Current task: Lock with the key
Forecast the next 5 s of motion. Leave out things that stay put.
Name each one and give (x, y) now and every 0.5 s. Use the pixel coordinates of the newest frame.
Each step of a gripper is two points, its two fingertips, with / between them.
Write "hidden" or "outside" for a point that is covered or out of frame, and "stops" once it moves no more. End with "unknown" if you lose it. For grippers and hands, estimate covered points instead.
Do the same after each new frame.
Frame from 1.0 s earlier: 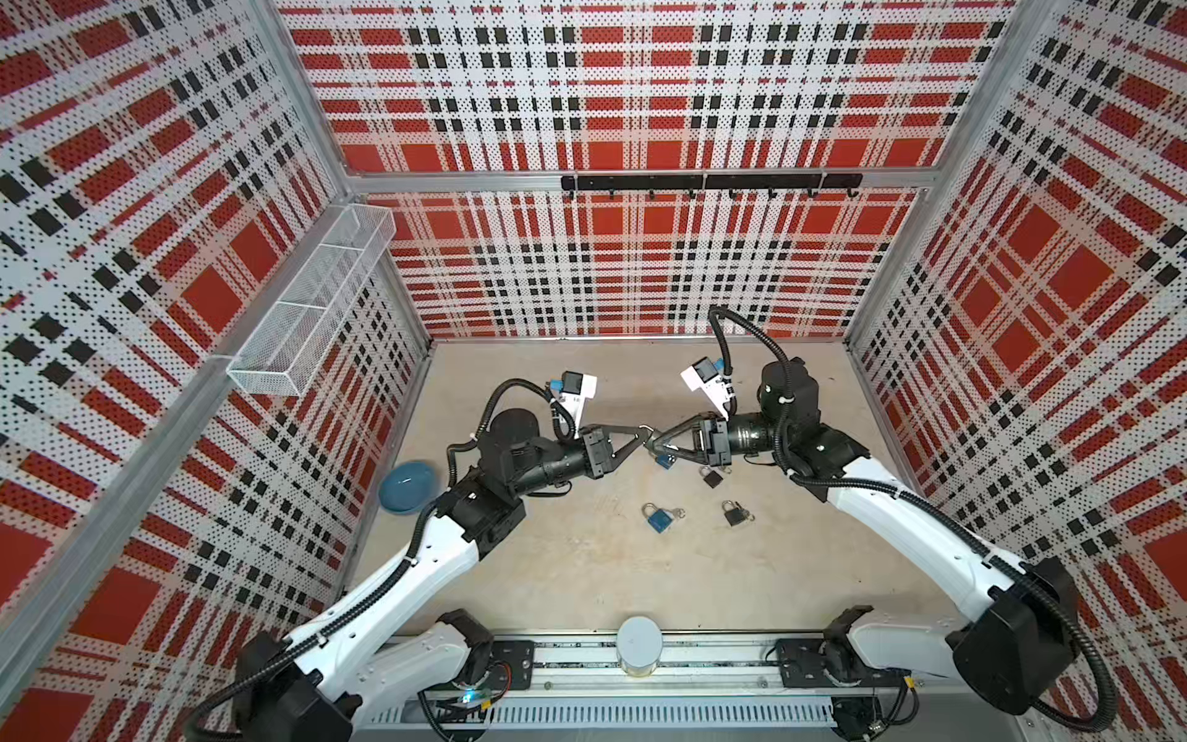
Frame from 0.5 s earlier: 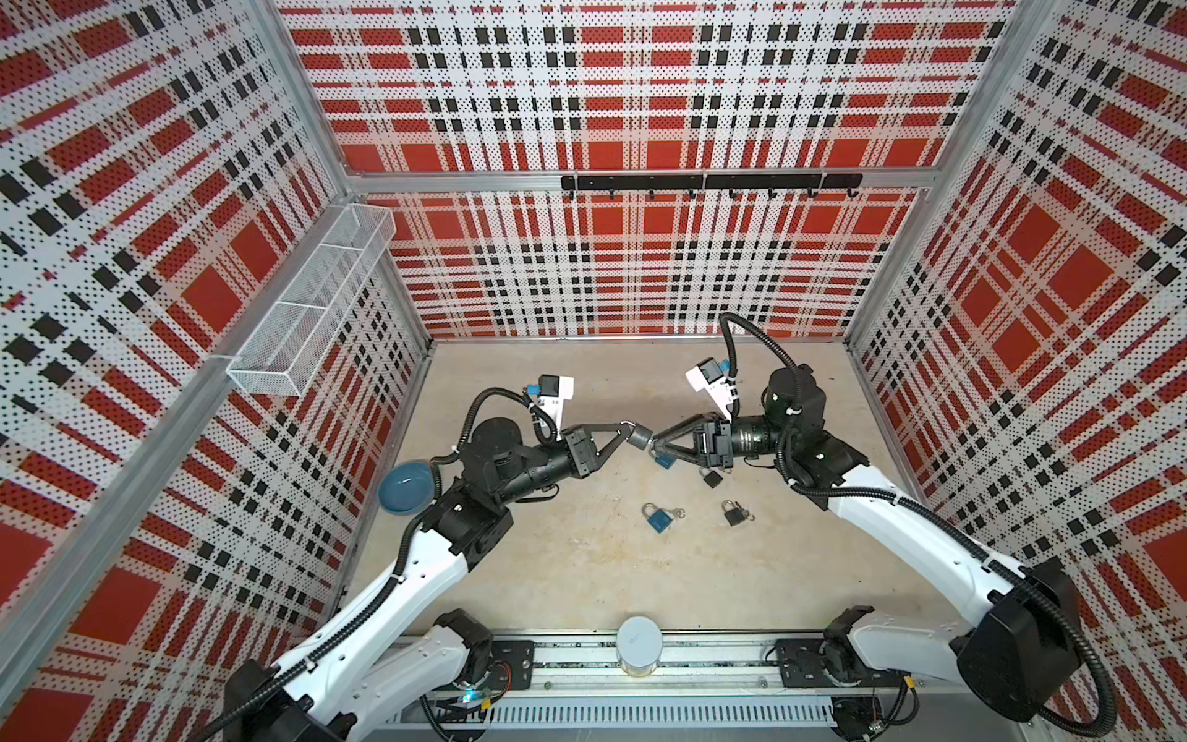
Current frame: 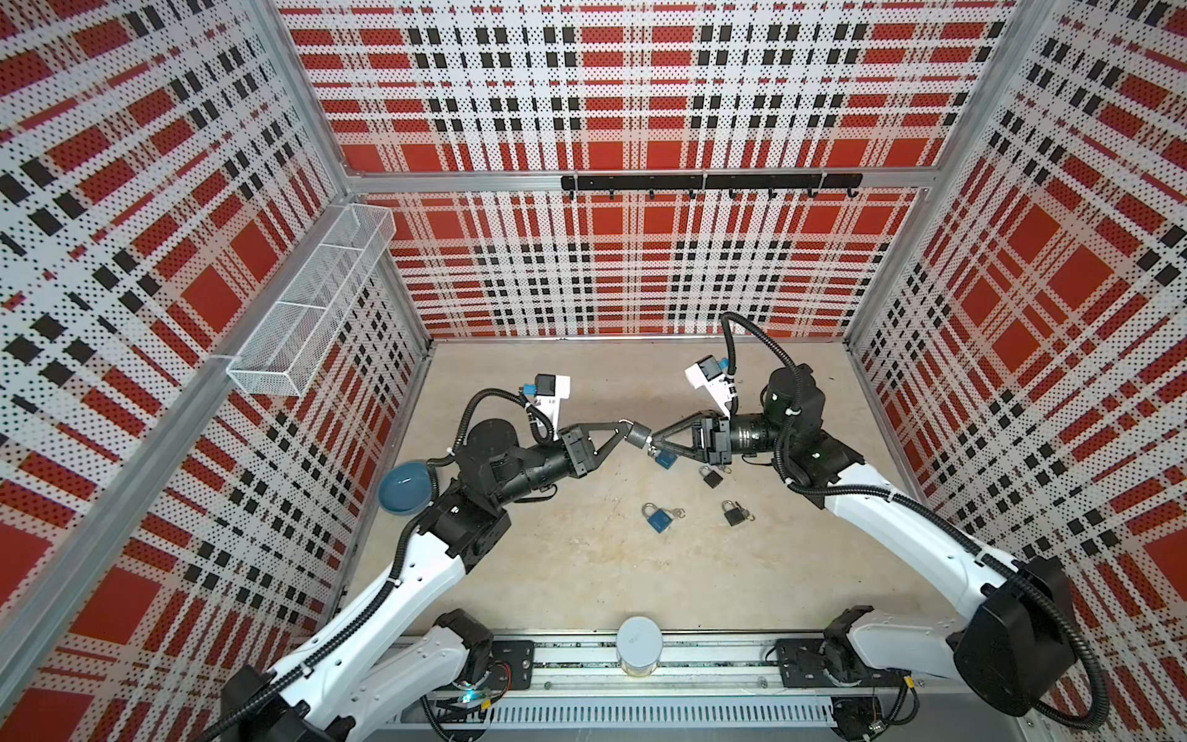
black padlock: (634, 432) (632, 432) (595, 414) (590, 486) (603, 486) (614, 486) stops
small silver key: (651, 441) (649, 440) (655, 432) (671, 432) (673, 436) (673, 442) (660, 455) (647, 467) (632, 480) stops
robot's left gripper: (624, 426)/(624, 426) (620, 424)/(620, 424) (586, 412)/(587, 412) (586, 483)/(587, 483) (604, 489)/(604, 489) (614, 482)/(615, 481) (602, 478)/(614, 474) (572, 441)/(587, 437) (545, 452)/(564, 447) (539, 457)/(558, 452) (538, 458)/(556, 452)
robot's right gripper: (654, 442)/(653, 441) (651, 438)/(651, 438) (667, 433)/(667, 433) (682, 433)/(682, 433) (684, 441)/(684, 441) (684, 442)/(684, 442) (684, 440)/(684, 440) (653, 461)/(653, 461) (636, 482)/(636, 482) (627, 472)/(627, 472) (628, 473)/(628, 473)

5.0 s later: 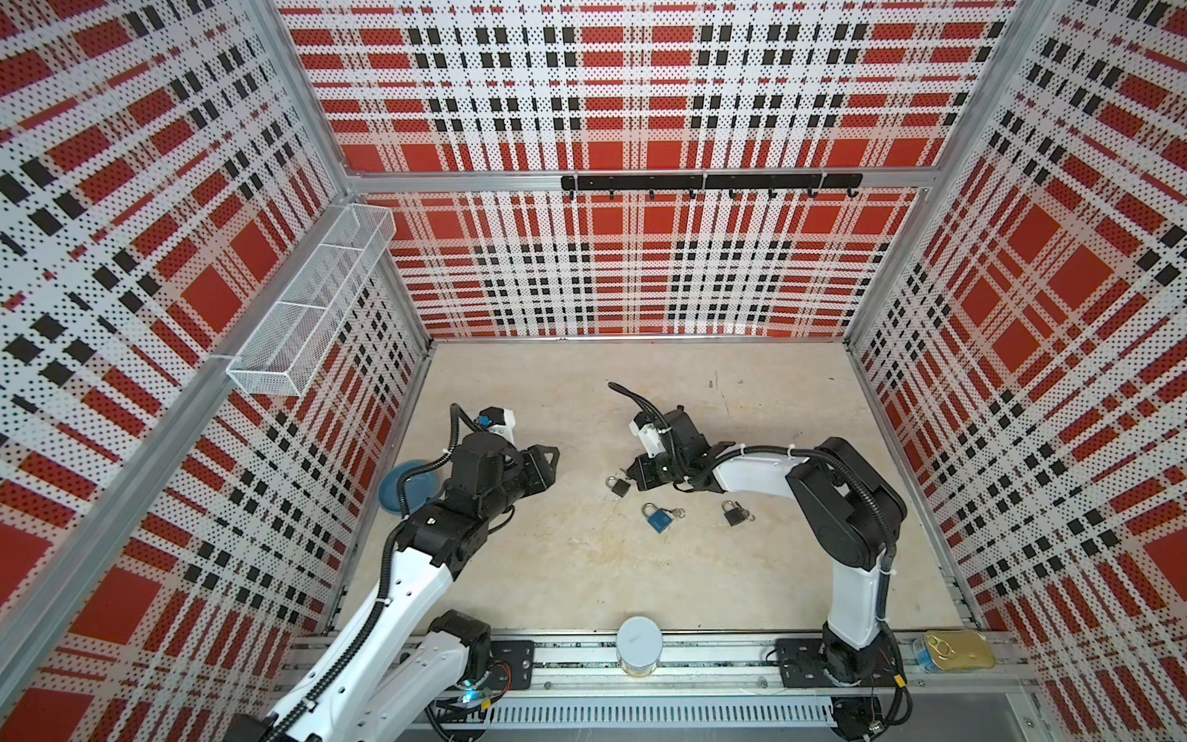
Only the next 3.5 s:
robot's left gripper: (538, 458)/(556, 452) (539, 459)/(557, 453) (534, 449)/(555, 445) (511, 409)/(559, 404) (479, 440)/(527, 437) (474, 441)/(519, 439) (483, 426)/(527, 427) (485, 427)/(528, 429)
robot's right gripper: (628, 473)/(628, 473) (628, 474)/(632, 473) (650, 421)/(659, 417) (737, 422)/(780, 419) (787, 447)/(834, 453) (789, 436)/(835, 443) (777, 427)/(821, 429) (775, 428)/(819, 430)

